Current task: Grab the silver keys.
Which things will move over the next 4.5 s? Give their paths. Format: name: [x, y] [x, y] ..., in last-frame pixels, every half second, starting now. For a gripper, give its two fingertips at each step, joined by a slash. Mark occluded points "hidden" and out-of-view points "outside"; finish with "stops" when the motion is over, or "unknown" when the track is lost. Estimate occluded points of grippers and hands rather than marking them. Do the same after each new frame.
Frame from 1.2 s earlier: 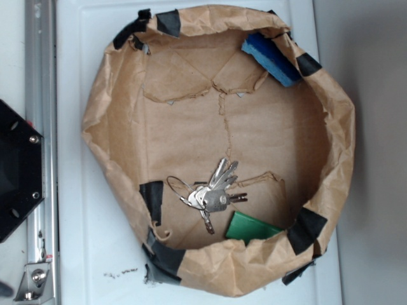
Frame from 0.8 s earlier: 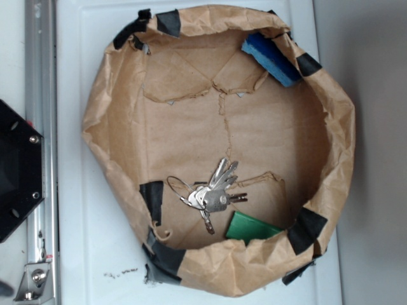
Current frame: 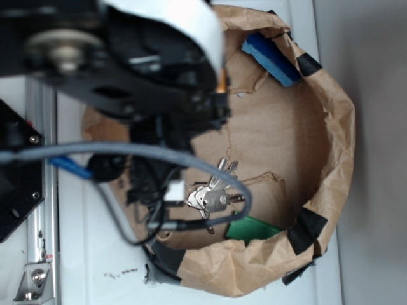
silver keys: [209, 194] [209, 194] [209, 194] [209, 194] [209, 194] [209, 194] [208, 194] [200, 162] [192, 130] [186, 105]
robot's right gripper: [154, 108]/[155, 190] [202, 103]/[195, 171] [200, 125]/[191, 182] [199, 137]/[193, 193] [192, 158]/[180, 214] [191, 168]/[177, 223] [190, 180]/[179, 221] [184, 191]/[180, 209] [192, 157]/[190, 174] [182, 131]/[181, 151]

